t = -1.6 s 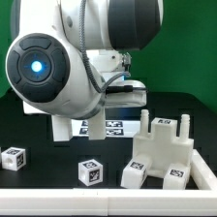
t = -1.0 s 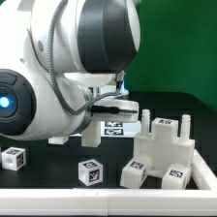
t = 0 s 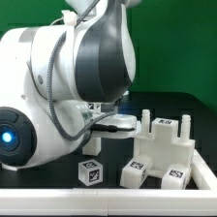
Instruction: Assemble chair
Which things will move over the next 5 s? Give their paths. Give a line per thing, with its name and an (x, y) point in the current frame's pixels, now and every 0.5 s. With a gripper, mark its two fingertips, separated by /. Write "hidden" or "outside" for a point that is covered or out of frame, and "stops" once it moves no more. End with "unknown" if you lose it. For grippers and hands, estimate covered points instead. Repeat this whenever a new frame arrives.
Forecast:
gripper: (86, 120)/(99, 121) (79, 119)/(106, 121) (74, 120)/(105, 121) (73, 119)/(106, 117) (50, 122)/(82, 120) (42, 123)/(69, 120) (34, 115)/(50, 113) (37, 114)/(49, 113) (45, 114)/(57, 118) (46, 113)/(58, 121) (44, 120)/(48, 129)

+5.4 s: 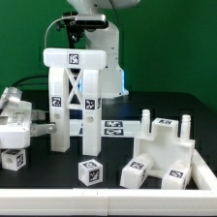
white chair backrest: (75, 99) (76, 99) (78, 99) (79, 93) (71, 68) (78, 60) (74, 75) (68, 86) (62, 96) (57, 105) (54, 119)
gripper: (53, 118)/(55, 128) (58, 119)/(61, 129) (60, 121)/(62, 126) (60, 121)/(61, 126) (47, 95)/(48, 97) (47, 79)/(47, 80) (36, 81)/(38, 81) (38, 86)/(41, 85) (33, 89)/(44, 91) (36, 94)/(50, 99) (36, 105)/(50, 109)

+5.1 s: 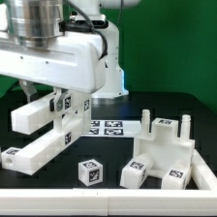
white chair backrest: (54, 122) (55, 127) (70, 128) (78, 121) (78, 112) (72, 109) (59, 105) (64, 120) (66, 124) (71, 135) (72, 138)
white chair seat with legs: (160, 155) (160, 155) (160, 155) (160, 155) (160, 155) (157, 156) stops
gripper: (38, 104)/(53, 108) (42, 108)/(56, 110) (65, 107)/(79, 113) (80, 108)/(94, 114) (76, 94)/(88, 102) (70, 88)/(83, 96) (53, 85)/(66, 92) (61, 103)/(71, 112) (62, 107)/(72, 115) (60, 105)/(79, 122) (64, 111)/(89, 128)

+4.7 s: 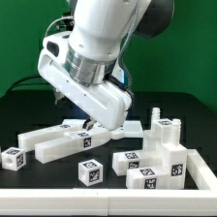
white chair backrest: (72, 138) (72, 138) (72, 138) (72, 138) (72, 139) (70, 131) (74, 108) (80, 95) (92, 78) (112, 71) (131, 78)
gripper: (62, 107)/(84, 125) (62, 109)/(87, 123) (57, 118)/(81, 129) (60, 136)/(84, 148) (63, 142)/(81, 152) (65, 143)/(76, 149) (64, 108)/(73, 113) (72, 98)/(80, 102) (79, 70)/(85, 73) (86, 68)/(92, 71) (139, 79)/(147, 82)

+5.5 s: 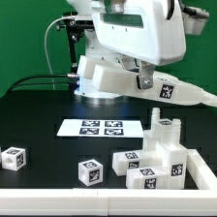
white chair backrest: (151, 84) (181, 92) (165, 99) (172, 103) (176, 105) (176, 104) (178, 103) (172, 103) (189, 101) (180, 106) (179, 113)
gripper: (135, 82)/(144, 86) (167, 90)/(178, 93) (150, 98)/(160, 101) (161, 106)/(171, 110) (159, 112)/(169, 115) (161, 111)/(171, 115) (163, 108)/(173, 113) (159, 108)/(170, 114) (176, 104)/(187, 110) (166, 110)/(177, 115) (163, 120)/(174, 126)

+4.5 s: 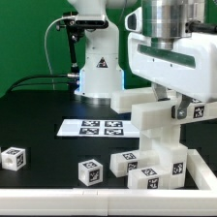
white chair backrest: (180, 106) (179, 113) (178, 120) (172, 131) stops
white chair seat with legs: (155, 156) (154, 157) (153, 158) (149, 158) (147, 157) stops
gripper: (166, 110)/(177, 115) (163, 120)/(174, 126) (163, 127)/(174, 132) (161, 127)/(171, 133) (154, 124)/(178, 137) (143, 101)/(168, 108) (125, 95)/(148, 100) (84, 100)/(110, 101) (76, 108)/(99, 110) (62, 126)/(78, 132) (69, 134)/(80, 141)

